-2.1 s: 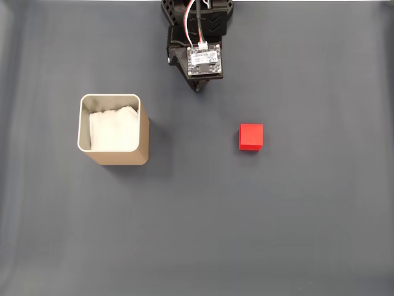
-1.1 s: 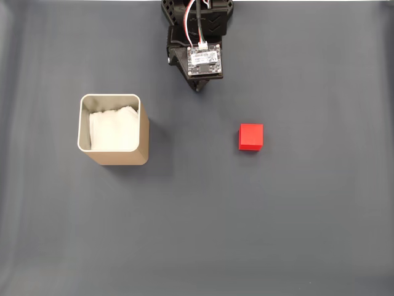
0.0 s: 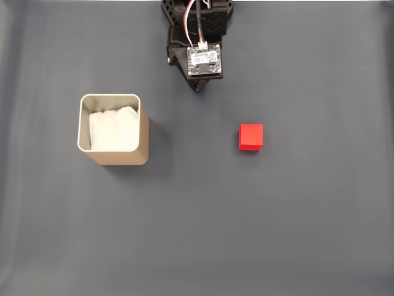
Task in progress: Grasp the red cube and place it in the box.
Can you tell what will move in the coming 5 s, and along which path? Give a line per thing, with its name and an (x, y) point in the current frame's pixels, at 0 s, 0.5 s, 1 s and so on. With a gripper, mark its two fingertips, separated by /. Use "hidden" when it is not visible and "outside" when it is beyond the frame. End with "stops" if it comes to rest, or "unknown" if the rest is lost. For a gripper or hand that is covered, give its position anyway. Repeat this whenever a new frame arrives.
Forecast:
black robot gripper: (196, 91)/(199, 91) (196, 91)/(199, 91) (196, 92)/(199, 93) (196, 94)/(199, 94) (196, 99)/(200, 101) (196, 101)/(201, 102) (199, 94)/(203, 95) (218, 82)/(223, 83) (239, 77)/(246, 77) (238, 92)/(259, 87) (237, 106)/(271, 97)

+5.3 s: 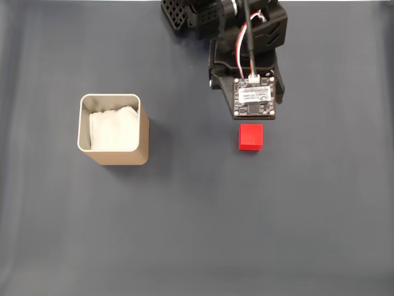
black robot gripper: (236, 116)/(280, 103) (235, 123)/(280, 114) (234, 128)/(280, 121) (234, 130)/(282, 123) (234, 131)/(283, 125) (235, 133)/(285, 127) (236, 134)/(286, 128) (238, 136)/(287, 130) (237, 138)/(286, 132) (236, 139)/(284, 134) (236, 139)/(281, 135)

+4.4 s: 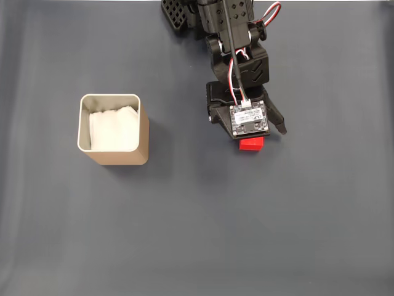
red cube: (251, 137) (251, 137) (251, 137) (249, 139) (248, 138) (241, 137) (220, 134) (183, 127) (143, 117) (116, 113) (111, 124)
black robot gripper: (236, 139)/(284, 134) (236, 139)/(284, 134) (236, 139)/(270, 139) (236, 139)/(262, 141) (235, 139)/(261, 140) (228, 137)/(256, 139) (206, 132)/(237, 139) (170, 122)/(203, 135) (131, 107)/(164, 128) (106, 101)/(137, 127) (102, 112)/(131, 138)

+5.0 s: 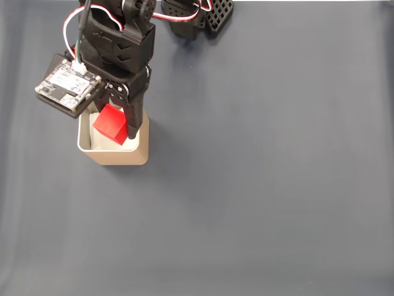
red cube: (111, 124) (104, 122) (101, 121) (114, 127) (122, 134) (113, 140) stops
black robot gripper: (102, 112)/(131, 138) (96, 109)/(124, 136) (91, 107)/(120, 135) (91, 107)/(125, 134) (92, 107)/(131, 134) (93, 107)/(139, 136) (92, 109)/(130, 134) (99, 113)/(116, 126) (140, 123)/(145, 127) (190, 122)/(195, 124) (196, 108)/(200, 109)

